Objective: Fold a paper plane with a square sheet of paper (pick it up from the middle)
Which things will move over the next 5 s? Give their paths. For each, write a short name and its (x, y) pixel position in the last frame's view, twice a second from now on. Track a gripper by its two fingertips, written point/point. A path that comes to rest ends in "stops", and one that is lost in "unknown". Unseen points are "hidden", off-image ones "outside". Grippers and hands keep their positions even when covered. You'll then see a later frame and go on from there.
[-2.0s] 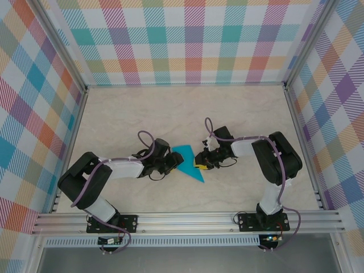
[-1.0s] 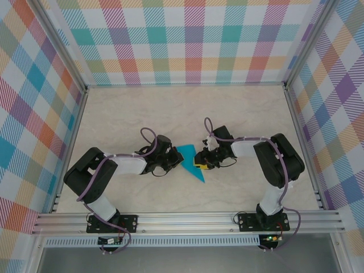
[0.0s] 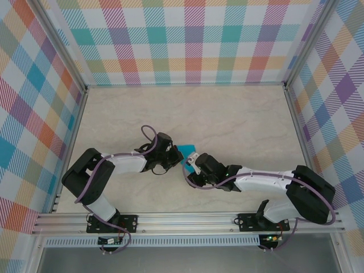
robot's left gripper: (182, 158)/(182, 158) (182, 158)/(182, 158) (182, 158)/(182, 158) (181, 158)/(183, 157) (170, 158)/(176, 153) (165, 159)/(172, 153) (165, 159)/(172, 154) (165, 160)/(172, 155) (167, 161)/(173, 156) (169, 162)/(175, 158) (180, 161)/(185, 158)
robot's right gripper: (188, 177)/(195, 170) (188, 177)/(194, 170) (190, 174)/(193, 170) (192, 172)/(192, 171) (190, 171)/(190, 171) (191, 171)/(191, 171) (192, 171)/(192, 171) (192, 171)/(192, 171) (193, 169)/(193, 169) stops

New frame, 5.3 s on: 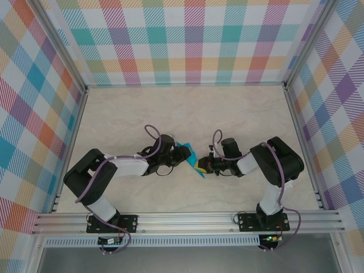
robot's left gripper: (186, 157)/(191, 154) (190, 154)/(194, 151) (190, 155)/(195, 151) (192, 153)/(197, 150) (192, 153)/(197, 150) (192, 153)/(197, 150) (192, 153)/(197, 150) (192, 153)/(197, 150) (193, 152)/(197, 149) (192, 152)/(197, 148) (188, 151)/(194, 147)

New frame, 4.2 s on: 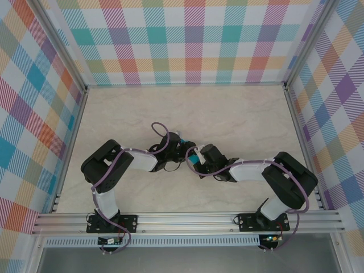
robot's left gripper: (193, 152)/(197, 149) (190, 151)/(196, 147) (187, 153)/(193, 148) (184, 154)/(190, 150) (184, 155)/(191, 151) (186, 156)/(192, 153) (193, 152)/(199, 149) (193, 151)/(198, 149) (193, 153)/(193, 153) (192, 157)/(192, 157) (194, 157)/(194, 157)

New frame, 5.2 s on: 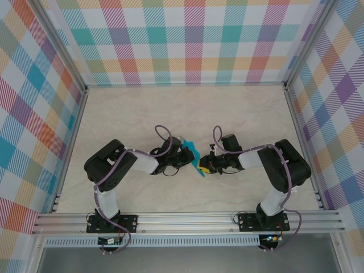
robot's right gripper: (197, 166)/(199, 168) (197, 168)/(201, 170) (200, 171)/(201, 171) (200, 170)/(204, 171) (201, 171)/(203, 172) (202, 171)/(204, 172) (204, 173)/(205, 173) (205, 173)/(207, 174) (205, 174)/(208, 175) (199, 172)/(199, 172) (200, 172)/(200, 172)

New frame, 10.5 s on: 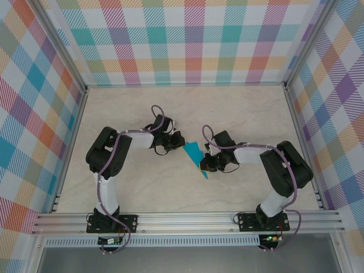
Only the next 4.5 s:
robot's left gripper: (184, 144)/(184, 144) (180, 134)/(180, 133) (200, 152)/(200, 152) (198, 156)/(198, 156) (198, 156)/(198, 156) (199, 156)/(199, 156) (198, 155)/(200, 154) (186, 148)/(200, 145) (187, 152)/(206, 149) (182, 157)/(193, 156)
robot's right gripper: (200, 170)/(200, 170) (200, 170)/(200, 170) (200, 170)/(200, 170) (200, 169)/(201, 169) (202, 175)/(203, 175) (206, 178)/(207, 178) (214, 173)/(218, 174) (216, 169)/(221, 171) (213, 166)/(218, 168) (210, 164)/(215, 166)

